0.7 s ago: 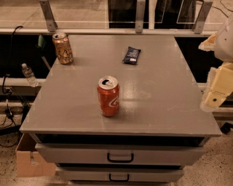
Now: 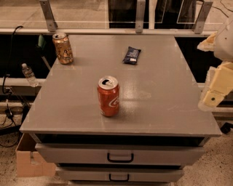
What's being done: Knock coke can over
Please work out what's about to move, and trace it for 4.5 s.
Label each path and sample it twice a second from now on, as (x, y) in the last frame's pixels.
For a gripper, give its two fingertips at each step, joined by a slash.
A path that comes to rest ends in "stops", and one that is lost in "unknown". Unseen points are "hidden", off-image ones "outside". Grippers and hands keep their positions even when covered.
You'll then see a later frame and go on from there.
red coke can: (108, 96) (108, 96) (108, 96) (108, 96) (108, 96) (107, 93) (109, 88) (106, 77) (105, 74) (106, 74)
robot gripper: (202, 107)/(198, 47) (174, 110)/(172, 55) (146, 113)/(145, 63) (122, 115)/(123, 70) (109, 109)/(112, 69) (104, 93)/(110, 57) (103, 72)/(117, 42) (102, 61)/(124, 39) (112, 60)/(136, 38) (122, 63)/(145, 38)

